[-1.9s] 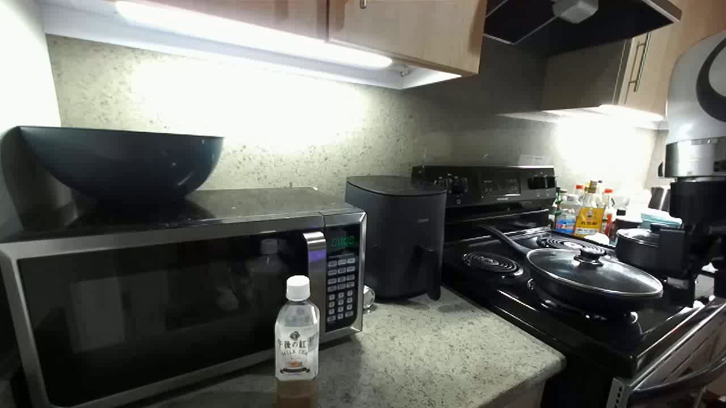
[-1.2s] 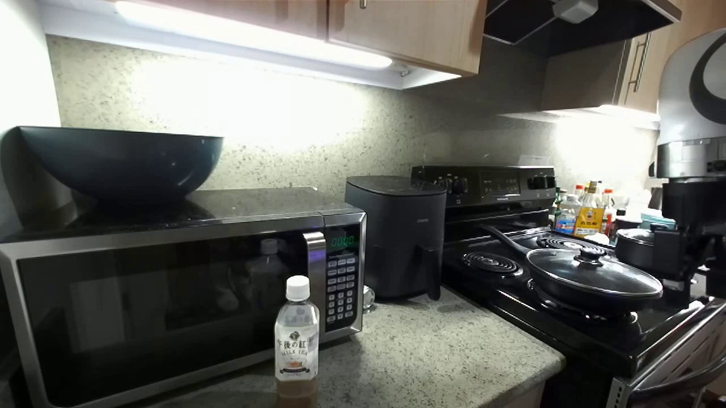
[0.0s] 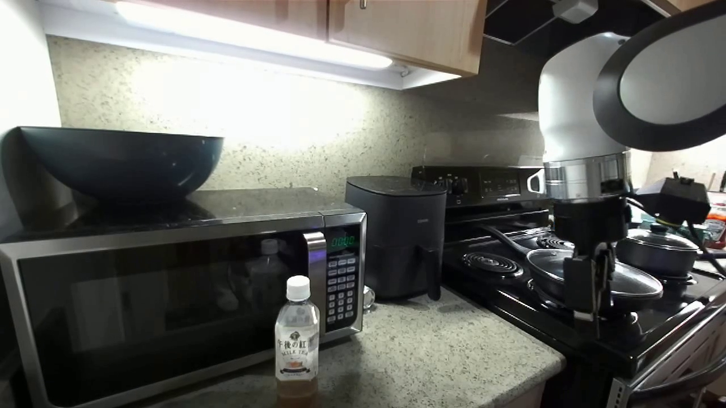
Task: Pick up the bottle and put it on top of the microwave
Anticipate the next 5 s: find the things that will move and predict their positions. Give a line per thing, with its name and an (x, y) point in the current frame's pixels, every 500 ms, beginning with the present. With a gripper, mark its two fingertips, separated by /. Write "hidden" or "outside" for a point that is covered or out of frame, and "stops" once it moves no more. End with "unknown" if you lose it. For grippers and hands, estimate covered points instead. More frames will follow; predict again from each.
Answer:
gripper: (604, 305)/(589, 334) (478, 290)/(452, 308) (467, 290)/(440, 308) (406, 309)/(375, 334) (361, 319)/(325, 348) (334, 320)/(294, 349) (328, 310)/(286, 338) (327, 295)/(280, 322) (329, 290)/(286, 318) (325, 289)/(283, 317) (315, 298)/(281, 319)

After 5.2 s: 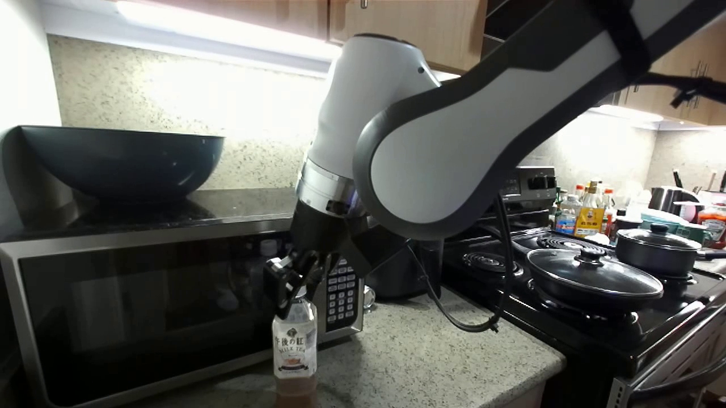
milk tea bottle: (295, 347) (290, 341) (282, 330) (256, 253) (271, 253) (263, 166) (281, 81) (306, 102) (307, 124) (306, 135) (304, 144)
gripper: (307, 297)/(282, 313) (299, 290)/(282, 300) (292, 274)/(275, 284) (273, 183)/(250, 187) (292, 195)/(269, 197) (278, 94)/(254, 96) (292, 9)/(268, 12) (322, 49)/(301, 51) (324, 75)/(304, 76) (328, 93)/(309, 92) (327, 100)/(307, 98)

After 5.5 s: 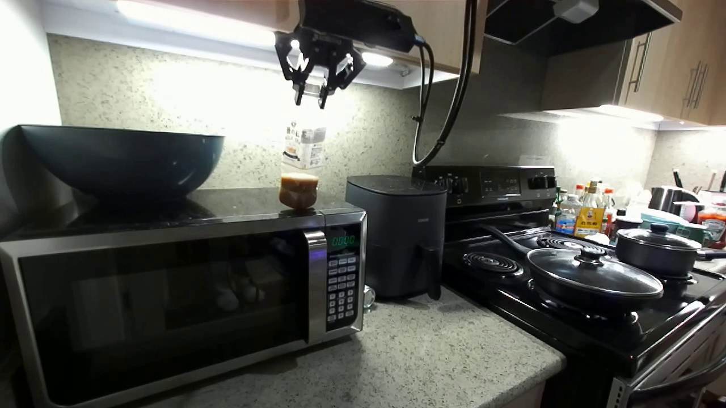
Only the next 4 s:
gripper: (320, 105)/(300, 103) (317, 106)/(298, 103) (311, 105)/(291, 104) (306, 105)/(287, 104) (308, 105)/(286, 103) (316, 93)/(270, 89) (316, 91)/(266, 85) (319, 89)/(266, 84) (339, 75)/(284, 71)

